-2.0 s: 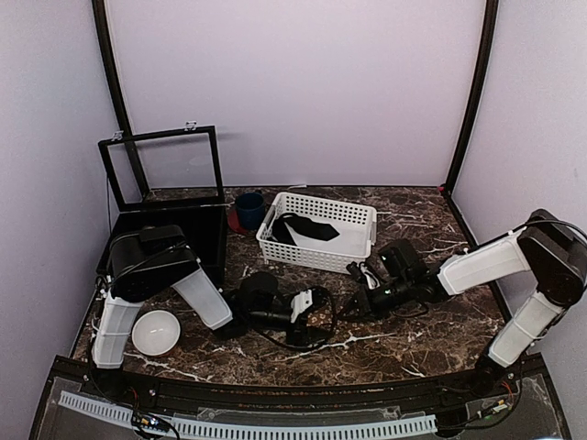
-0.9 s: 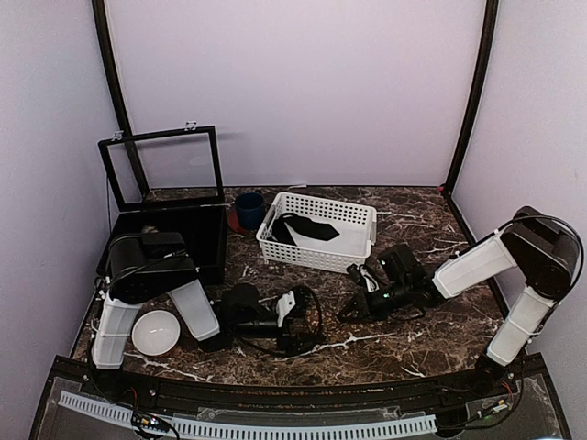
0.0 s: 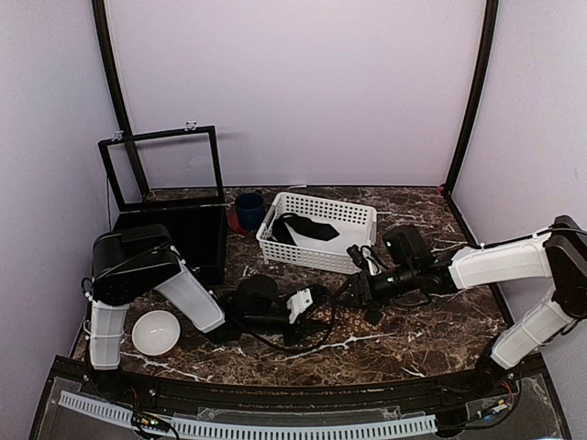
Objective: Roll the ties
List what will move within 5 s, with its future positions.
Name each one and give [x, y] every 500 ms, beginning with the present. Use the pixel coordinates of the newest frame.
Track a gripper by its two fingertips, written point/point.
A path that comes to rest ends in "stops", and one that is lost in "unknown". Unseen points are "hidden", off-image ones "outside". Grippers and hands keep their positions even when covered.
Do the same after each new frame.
robot's left gripper: [326, 319]/[328, 326] [326, 319]/[328, 328] [317, 310]/[324, 344] [334, 308]/[340, 341] [345, 313]/[348, 336] [354, 314]/[357, 333] [347, 321]/[348, 329] stops
robot's right gripper: [332, 301]/[343, 304] [331, 314]/[331, 314] [345, 319]/[345, 319] [357, 320]/[357, 320] [357, 320]/[357, 320] [357, 320]/[357, 320] [361, 300]/[375, 304] [355, 308]/[370, 318] [343, 308]/[356, 318] [342, 313]/[358, 321] [342, 317]/[349, 320]

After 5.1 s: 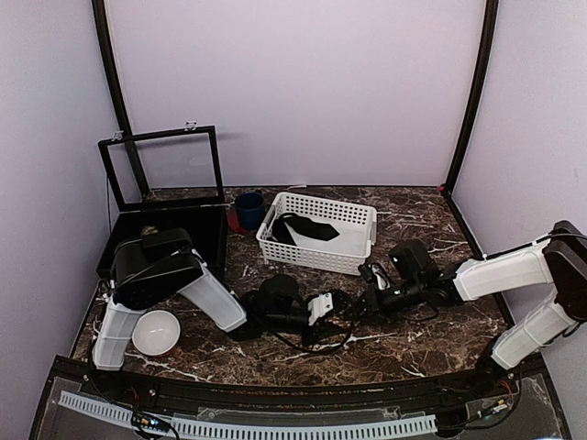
brown floral tie: [343, 317] [343, 316] [339, 310] [331, 313] [328, 311] [327, 284] [323, 274] [323, 274] [323, 273] [319, 271] [312, 268]
robot's left gripper: [346, 321]/[347, 329] [335, 314]/[339, 345] [314, 309]/[322, 344] [333, 304]/[339, 332] [324, 298]/[332, 332] [286, 272]/[310, 296] [291, 274]/[303, 286] [288, 274]/[303, 283] [289, 267]/[301, 276] [281, 261]/[288, 269] [289, 267]/[295, 271]
robot's right gripper: [346, 318]/[347, 319] [348, 318]/[349, 319] [344, 311]/[345, 311] [336, 312]/[337, 312] [335, 311]/[335, 311] [337, 285]/[338, 285] [334, 273]/[334, 273] [333, 275]/[333, 275] [332, 273]/[333, 273] [330, 270]/[330, 270] [321, 266]/[321, 266]

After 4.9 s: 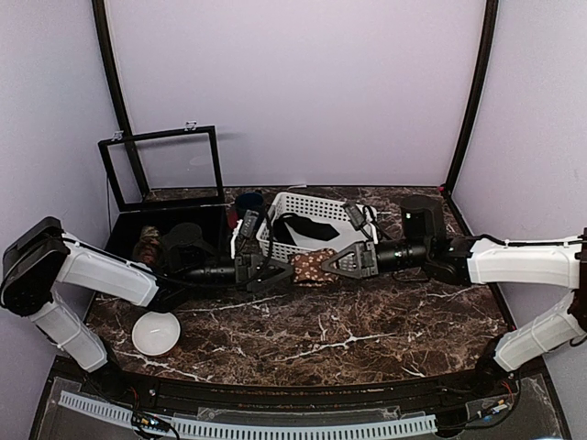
brown floral tie: [313, 268] [307, 269] [305, 268] [305, 268] [305, 269] [305, 269] [305, 270] [303, 270] [292, 265] [239, 246] [187, 229]
robot's left gripper: [288, 265]/[293, 270] [299, 267]/[298, 269] [307, 269]/[305, 271] [308, 266]/[306, 268] [309, 266]/[308, 267] [312, 268]/[311, 269] [312, 268]/[311, 269] [310, 267]/[310, 268] [299, 264]/[300, 266] [238, 235]/[243, 235] [185, 229]/[192, 226]
robot's right gripper: [323, 267]/[323, 267] [314, 270]/[315, 270] [313, 268]/[313, 268] [312, 270]/[312, 270] [312, 270]/[312, 270] [312, 271]/[312, 271] [313, 272]/[313, 272] [311, 270]/[314, 269] [309, 270]/[319, 267] [317, 269]/[333, 266] [321, 271]/[337, 266]

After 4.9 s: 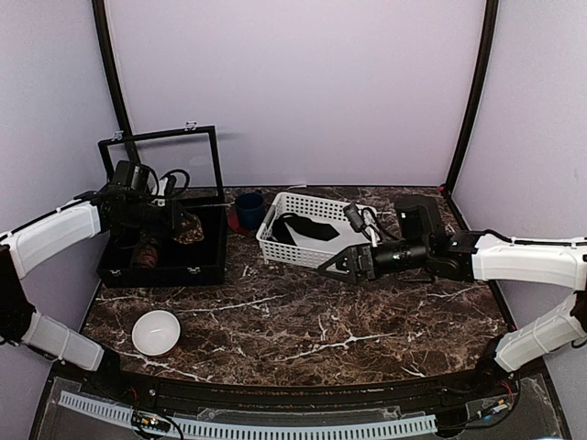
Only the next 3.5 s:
brown floral tie: [187, 228] [183, 233] [180, 238] stops
robot's left gripper: [187, 226]/[194, 224] [179, 228]/[186, 228] [176, 240]/[183, 239] [179, 247]/[187, 246] [169, 243]/[192, 242] [167, 230]/[196, 230] [170, 183]/[202, 189] [208, 201]/[243, 214]
robot's right gripper: [320, 270]/[336, 265] [325, 276]/[340, 271] [324, 274]/[340, 269] [323, 276]/[338, 271] [323, 275]/[338, 271] [324, 275]/[339, 270] [336, 259]/[353, 256] [365, 239]/[387, 239]

